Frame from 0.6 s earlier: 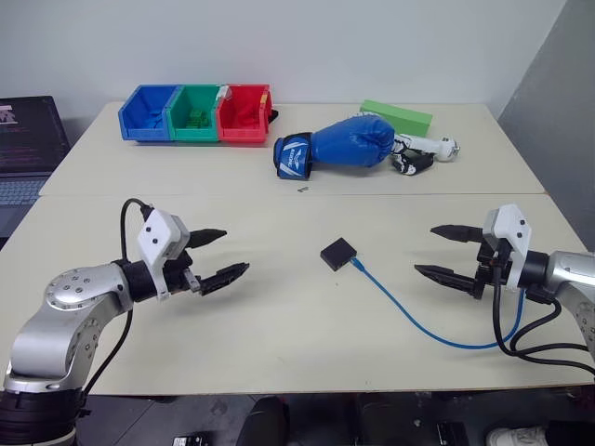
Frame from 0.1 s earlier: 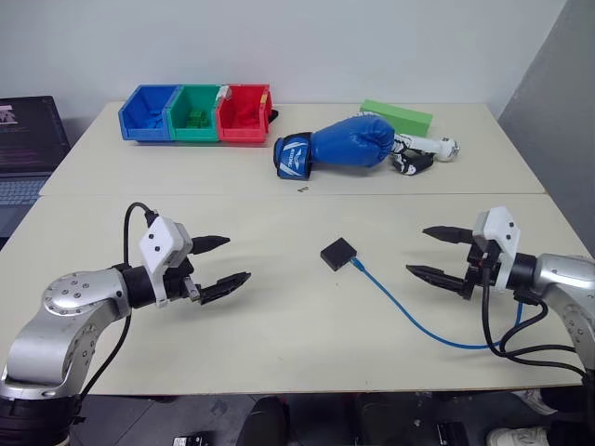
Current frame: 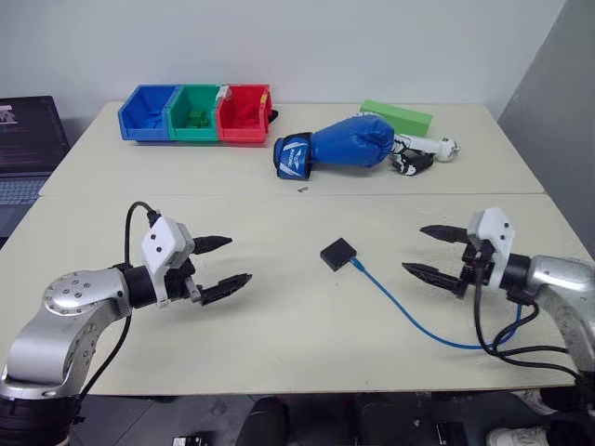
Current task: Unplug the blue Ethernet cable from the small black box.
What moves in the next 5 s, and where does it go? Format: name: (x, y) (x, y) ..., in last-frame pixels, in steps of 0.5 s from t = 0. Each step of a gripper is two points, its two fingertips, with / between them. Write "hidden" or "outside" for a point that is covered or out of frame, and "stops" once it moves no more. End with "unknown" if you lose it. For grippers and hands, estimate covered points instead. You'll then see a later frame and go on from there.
small black box: (338, 254) (338, 254) (338, 255) (319, 250) (293, 258) (288, 261) (288, 265) (292, 270) (291, 276) (288, 278) (286, 281)
blue Ethernet cable: (448, 318) (449, 317) (450, 317) (441, 301) (427, 283) (423, 281) (423, 282) (425, 285) (425, 288) stops
left gripper: (232, 240)/(252, 275) (248, 247)/(263, 286) (264, 254)/(274, 297) (281, 266)/(290, 297) (291, 257)/(298, 272) (293, 261)/(299, 272) (293, 264)/(298, 272) (297, 269)/(301, 278) (297, 274)/(300, 282) (293, 276)/(297, 285) (291, 278)/(295, 287)
right gripper: (419, 229)/(402, 264) (393, 241)/(381, 265) (367, 253)/(361, 265) (340, 245)/(337, 253) (314, 243)/(314, 253) (309, 246)/(309, 260) (311, 253)/(311, 274) (314, 249)/(312, 276) (313, 252)/(309, 269) (314, 258)/(310, 275) (310, 263)/(306, 279)

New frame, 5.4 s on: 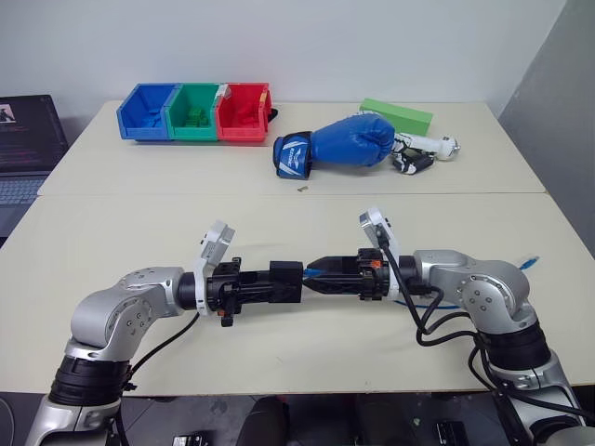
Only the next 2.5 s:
small black box: (285, 282) (285, 285) (290, 286) (265, 267) (239, 243) (208, 215)
blue Ethernet cable: (421, 290) (421, 294) (422, 297) (456, 281) (465, 275) (467, 276)
left gripper: (291, 280)/(295, 288) (291, 282)/(295, 292) (295, 283)/(298, 293) (269, 264)/(273, 273) (242, 238)/(248, 247) (208, 209)/(216, 216)
right gripper: (307, 266)/(302, 282) (306, 272)/(303, 279) (313, 273)/(311, 280) (366, 216)/(364, 219) (362, 203)/(356, 220) (335, 201)/(324, 235)

